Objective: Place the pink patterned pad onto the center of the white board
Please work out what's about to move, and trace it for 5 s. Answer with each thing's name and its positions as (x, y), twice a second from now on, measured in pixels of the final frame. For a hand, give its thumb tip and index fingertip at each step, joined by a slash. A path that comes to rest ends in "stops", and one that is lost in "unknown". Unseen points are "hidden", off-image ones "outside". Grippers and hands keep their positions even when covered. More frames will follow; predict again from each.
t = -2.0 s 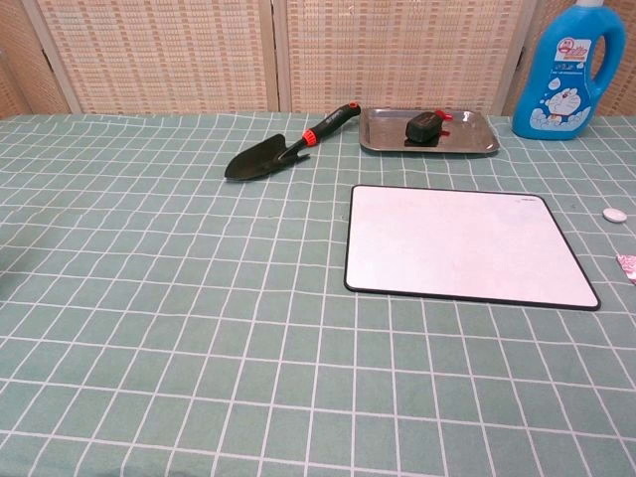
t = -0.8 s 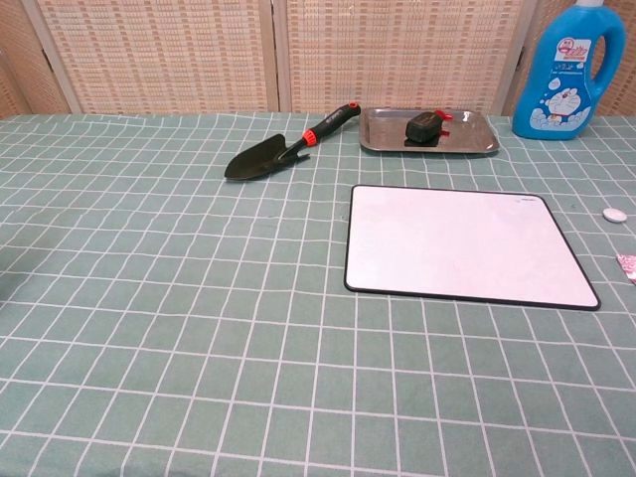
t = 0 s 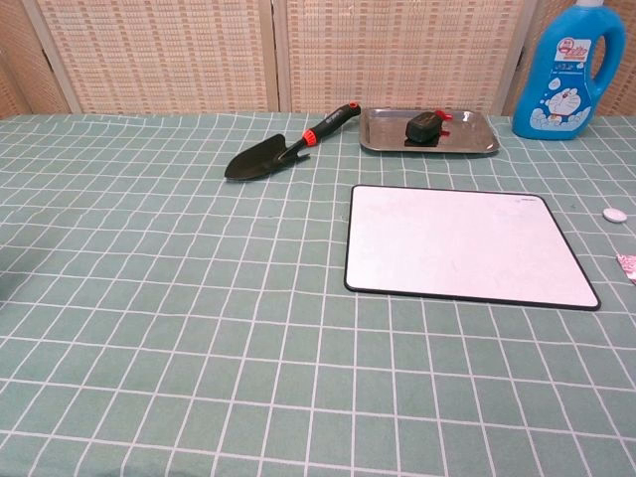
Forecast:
pink patterned pad: (634, 269) (634, 269) (634, 269) (634, 269) (634, 269) (634, 270) (634, 270) (633, 257) (551, 215) (481, 219) (469, 237)
right robot hand: outside outside outside outside outside outside outside outside (551, 226)/(537, 192) (498, 238)/(487, 206) (490, 246)/(468, 205)

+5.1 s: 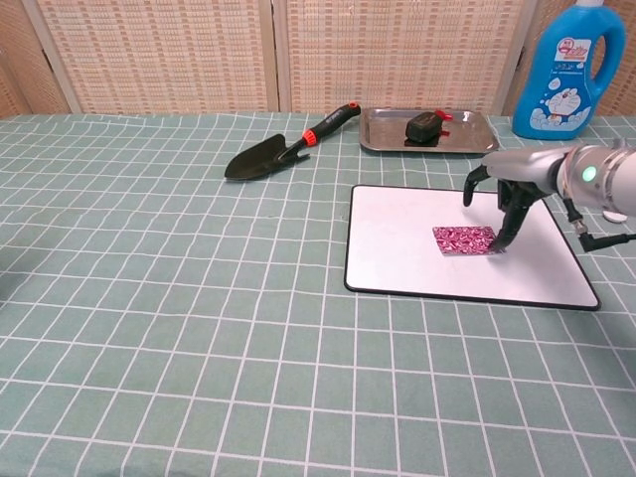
right robot hand: (491, 247)/(467, 204) (603, 205)/(583, 170) (634, 215)/(622, 190) (634, 214)/(634, 188) (634, 219)/(633, 194) (633, 221)/(628, 197) (623, 218)/(619, 196) (618, 219)/(614, 199) (614, 224)/(611, 204) stops
left robot hand: outside outside outside outside (0, 193)/(6, 173) (0, 196)/(9, 175) (0, 196)/(11, 176) (0, 198)/(13, 177) (0, 199)/(15, 178) stops

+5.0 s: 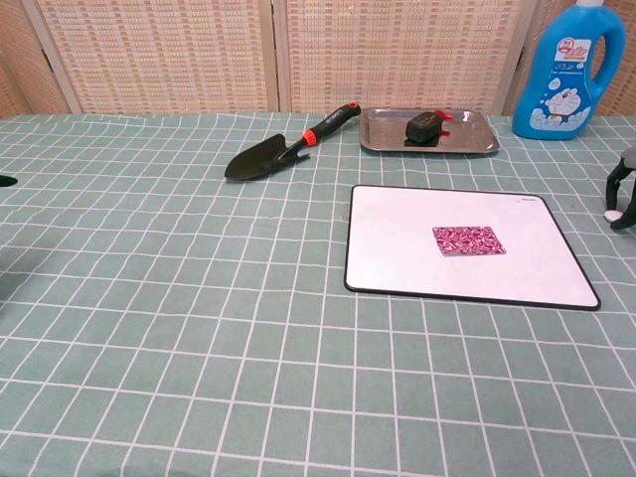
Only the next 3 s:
white round magnet: (615, 216) (596, 206) (536, 200) (497, 216) (480, 227) (474, 234) (474, 236)
right robot hand: (613, 226)/(611, 209) (593, 215)/(593, 198) (536, 210)/(531, 191) (496, 228)/(490, 207) (479, 237)/(473, 217) (478, 246)/(461, 216) (533, 206)/(505, 159)

